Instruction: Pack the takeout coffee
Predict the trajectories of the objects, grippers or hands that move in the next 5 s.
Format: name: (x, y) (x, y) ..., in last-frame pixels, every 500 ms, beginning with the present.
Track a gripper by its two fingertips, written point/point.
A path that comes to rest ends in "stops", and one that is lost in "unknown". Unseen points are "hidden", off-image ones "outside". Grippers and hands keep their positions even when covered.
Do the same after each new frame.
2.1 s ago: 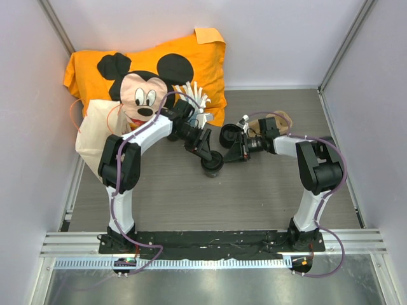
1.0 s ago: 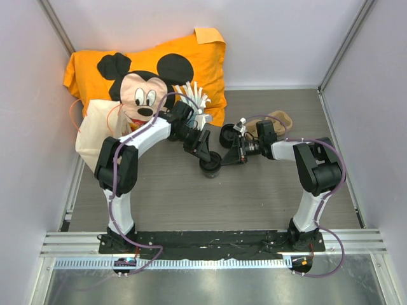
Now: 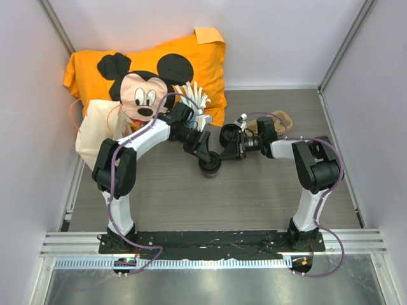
robot's left gripper: (203, 159)/(210, 162) (206, 161)/(213, 164) (207, 161)/(213, 164) (207, 163)/(213, 166) (207, 163)/(214, 166) (206, 164)/(213, 167) (205, 164)/(212, 167) (205, 162)/(213, 167) (204, 159)/(213, 164) (204, 148)/(214, 154) (187, 116)/(201, 127)
robot's right gripper: (219, 157)/(220, 159) (217, 155)/(218, 157) (219, 156)/(220, 158) (223, 161)/(223, 162) (223, 163)/(223, 163) (221, 163)/(222, 164) (220, 162)/(223, 163) (220, 162)/(225, 162) (222, 161)/(227, 161) (225, 157)/(231, 155) (233, 148)/(242, 136)

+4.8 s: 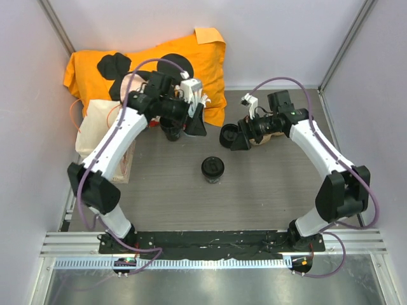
paper bag with orange handles: (106, 140) (106, 140) (106, 140) (106, 140) (106, 140) (108, 141) (117, 143) (140, 148) (149, 156) (153, 165) (153, 165)
robot's left gripper: (193, 124)/(207, 134) (160, 97)/(180, 109) (106, 96)/(136, 102) (103, 113)/(131, 116) (103, 127)/(126, 129) (117, 132)/(124, 133) (123, 134)/(124, 134) (139, 142)/(140, 143) (150, 158)/(151, 159) (152, 172)/(155, 176) (146, 161)/(156, 180)
robot's right gripper: (231, 148)/(239, 140) (237, 145)/(246, 129) (237, 145)/(245, 128) (238, 146)/(244, 128) (237, 147)/(243, 130) (237, 147)/(243, 130) (238, 149)/(243, 132) (239, 148)/(245, 131) (239, 160)/(243, 141) (233, 169)/(236, 150) (228, 173)/(228, 153)

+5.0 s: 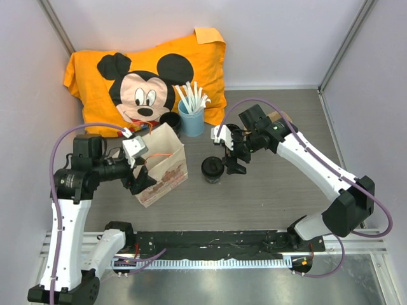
black lidded coffee cup: (213, 170) (213, 170) (213, 170) (213, 169) (213, 169) (213, 168) (213, 162) (212, 140) (204, 108) (187, 104) (171, 115)
robot's left gripper: (146, 162)/(157, 181) (135, 149)/(154, 167) (113, 139)/(139, 150) (102, 138)/(131, 144) (99, 138)/(127, 142) (96, 140)/(124, 142) (91, 138)/(120, 139) (93, 133)/(121, 134) (107, 128)/(132, 137) (114, 133)/(132, 144) (120, 137)/(135, 147)
robot's right gripper: (228, 172)/(228, 152) (224, 180)/(219, 163) (217, 180)/(213, 168) (216, 177)/(214, 168) (215, 175)/(214, 170) (216, 176)/(215, 173) (217, 171)/(216, 170) (213, 151)/(213, 150) (205, 113)/(205, 112) (190, 98)/(191, 97) (174, 115)/(174, 114)

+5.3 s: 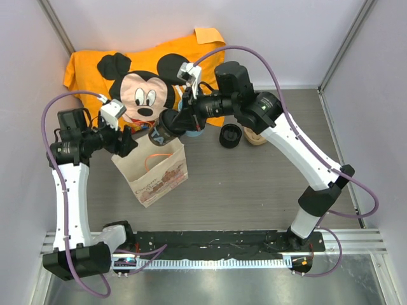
black lidded coffee cup: (165, 128) (163, 133) (158, 143) (162, 145) (166, 148) (181, 140) (197, 140) (210, 137) (215, 136) stops
paper bag with orange handles: (153, 165) (153, 165) (153, 165) (154, 164) (154, 163) (168, 161) (186, 154) (194, 151) (200, 159) stops
robot's left gripper: (123, 134)/(137, 143) (124, 131)/(139, 139) (125, 131)/(138, 137) (130, 132)/(141, 138) (137, 135)/(139, 137) (149, 136)/(150, 137) (176, 124)/(176, 124) (186, 126)/(186, 126) (196, 136)/(196, 136) (191, 132)/(195, 132) (181, 121)/(190, 125)
robot's right gripper: (170, 127)/(171, 126) (164, 132)/(164, 131) (156, 144)/(157, 143) (158, 145)/(159, 144) (164, 154)/(164, 153) (177, 140)/(178, 139) (194, 147)/(194, 146) (206, 136)/(207, 136) (215, 135)/(216, 135) (213, 139)/(214, 138) (210, 134)/(211, 133)

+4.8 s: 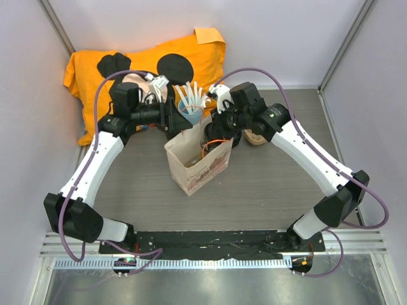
black lidded coffee cup: (214, 139) (213, 140) (212, 142) (210, 144) (210, 144) (210, 145) (210, 147) hidden hidden hidden hidden
robot's left gripper: (184, 122)/(192, 125) (173, 130)/(183, 135) (172, 139)/(179, 144) (170, 139)/(179, 143) stops
robot's right gripper: (211, 136)/(212, 135) (209, 136)/(210, 135) (206, 141)/(207, 141) (205, 144)/(206, 143) (204, 141)/(205, 141) (205, 143)/(206, 142) (206, 147)/(206, 146) (205, 148)/(206, 147) stops

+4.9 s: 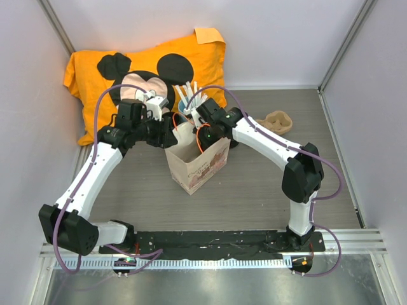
robot's right gripper: (206, 150)/(207, 149) (206, 150)/(207, 149) (206, 150)/(207, 149) (206, 150)/(206, 150) (205, 151)/(206, 150) (205, 151)/(207, 149) (203, 153)/(210, 147) (203, 153)/(211, 145) (201, 152)/(211, 142) (201, 152)/(211, 141) (201, 151)/(210, 138)

